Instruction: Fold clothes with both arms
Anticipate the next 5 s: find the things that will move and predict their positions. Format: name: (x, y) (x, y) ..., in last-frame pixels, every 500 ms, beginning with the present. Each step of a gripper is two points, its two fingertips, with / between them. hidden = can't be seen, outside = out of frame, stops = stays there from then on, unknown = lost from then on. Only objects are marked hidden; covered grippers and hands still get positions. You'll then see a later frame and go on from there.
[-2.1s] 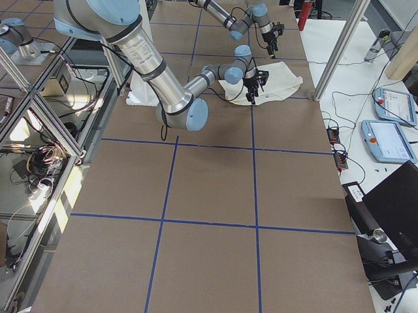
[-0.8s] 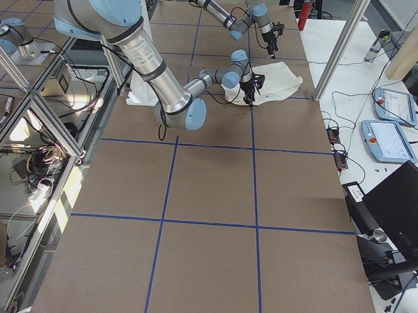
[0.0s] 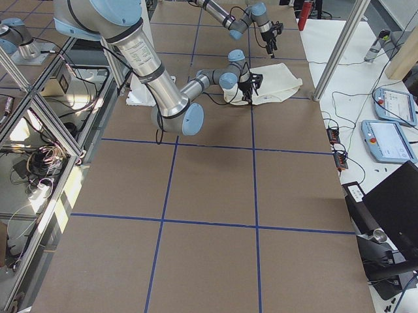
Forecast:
cream shirt: (262, 85) (257, 89) (252, 93) (248, 97) (248, 97) (248, 97) (248, 97) (248, 97) (246, 98) stops
robot's right gripper: (249, 104)/(249, 105) (232, 110)/(232, 110) (227, 104)/(225, 110) (210, 93)/(211, 104) (205, 99)/(208, 103) (206, 102)/(209, 104) (207, 103)/(207, 103) (209, 102)/(209, 102) (206, 106)/(206, 106) (200, 107)/(200, 107) (201, 106)/(200, 108)

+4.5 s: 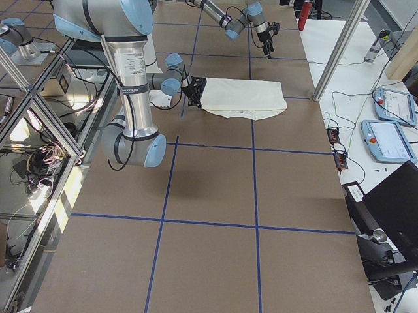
robot's left gripper: (272, 52)/(269, 59) (272, 53)/(269, 60) (271, 53)/(269, 60) (271, 53)/(268, 60) (271, 53)/(268, 60) (270, 53)/(268, 60) (270, 53)/(267, 60) (267, 56)/(265, 62) (261, 59)/(260, 64) (234, 62)/(234, 64) (225, 62)/(225, 63)
robot's right gripper: (200, 107)/(200, 107) (201, 106)/(200, 109) (206, 100)/(205, 111) (211, 103)/(212, 113) (210, 107)/(211, 116) (214, 113)/(215, 122) (221, 116)/(222, 125) (234, 104)/(235, 114) (238, 96)/(237, 108) (232, 87)/(228, 101) (232, 78)/(228, 93)

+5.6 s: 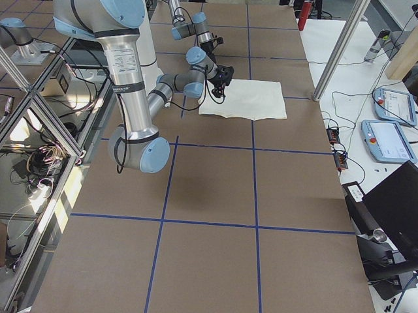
robot's left gripper: (212, 72)/(215, 73) (206, 77)/(208, 77) (204, 80)/(207, 80) stops
robot's right gripper: (230, 81)/(225, 96) (230, 82)/(224, 97) (229, 83)/(224, 98) (229, 83)/(224, 98) (229, 83)/(224, 98) (229, 83)/(224, 98) (229, 83)/(223, 98) (226, 87)/(220, 100) (212, 91)/(205, 100) (205, 96)/(198, 103) (207, 97)/(199, 104)

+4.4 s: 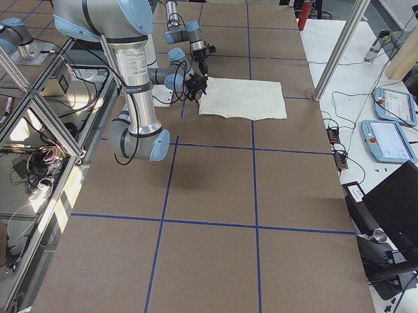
cream shirt: (244, 100) (244, 100) (244, 100) (244, 100) (244, 99) (244, 99) (238, 96) (228, 92) stops
robot's left gripper: (207, 81)/(207, 81) (207, 81)/(207, 81) (207, 81)/(207, 81) (207, 81)/(207, 81) (207, 81)/(207, 81) (207, 80)/(207, 81) (206, 75)/(206, 75) (199, 58)/(199, 58) (195, 52)/(195, 52) (212, 57)/(212, 57) (230, 60)/(231, 60)
robot's right gripper: (205, 95)/(198, 102) (207, 97)/(199, 104) (207, 98)/(200, 105) (208, 98)/(200, 104) (208, 98)/(202, 104) (206, 100)/(206, 101) (207, 97)/(206, 98) (195, 80)/(194, 80) (194, 76)/(193, 76) (215, 78)/(214, 78) (229, 85)/(229, 85)

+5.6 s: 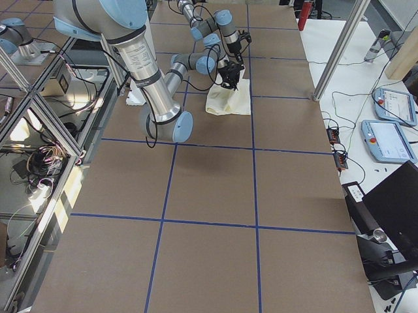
robot's right gripper: (237, 91)/(236, 92) (239, 94)/(238, 94) (241, 95)/(241, 96) (244, 94)/(241, 98) (243, 87)/(236, 97) (239, 92)/(234, 101) (246, 98)/(242, 107) (255, 98)/(251, 107) (250, 93)/(246, 102) (248, 99)/(245, 105) (248, 102)/(248, 102)

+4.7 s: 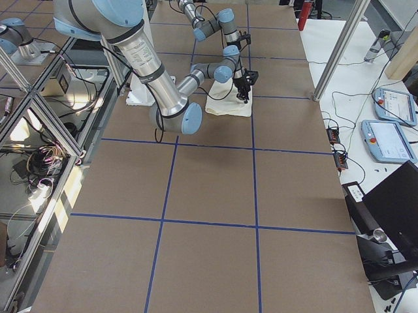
robot's left gripper: (240, 67)/(241, 72) (240, 66)/(240, 72) (239, 65)/(240, 71) (235, 68)/(235, 73) (227, 76)/(227, 79) (227, 79)/(226, 80) (226, 80)/(225, 81) (226, 81)/(225, 81) (224, 78)/(224, 78) (222, 75)/(222, 75) (218, 70)/(218, 70)
robot's right gripper: (248, 100)/(246, 104) (249, 102)/(249, 102) (253, 105)/(253, 105) (257, 97)/(254, 103) (261, 88)/(256, 99) stops

